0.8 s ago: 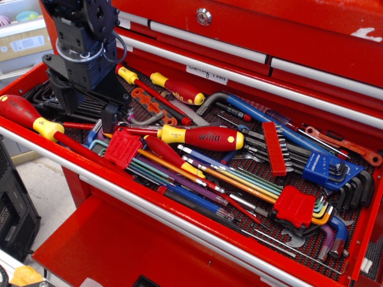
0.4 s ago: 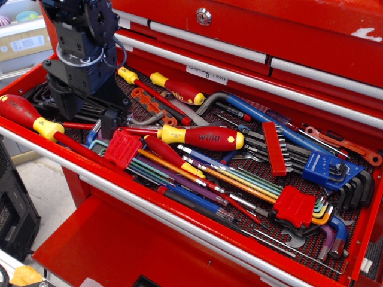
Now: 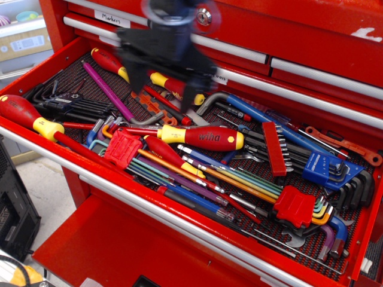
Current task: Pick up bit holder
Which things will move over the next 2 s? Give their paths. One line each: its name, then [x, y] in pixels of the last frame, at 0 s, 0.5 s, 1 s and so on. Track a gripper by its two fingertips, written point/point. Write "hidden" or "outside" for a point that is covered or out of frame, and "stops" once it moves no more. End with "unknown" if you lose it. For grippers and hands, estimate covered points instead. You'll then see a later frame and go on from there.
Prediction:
black gripper: [136, 94]/[186, 108] [187, 114]/[234, 125] [238, 134]/[283, 142] [255, 146]/[298, 152] [254, 151]/[290, 155]

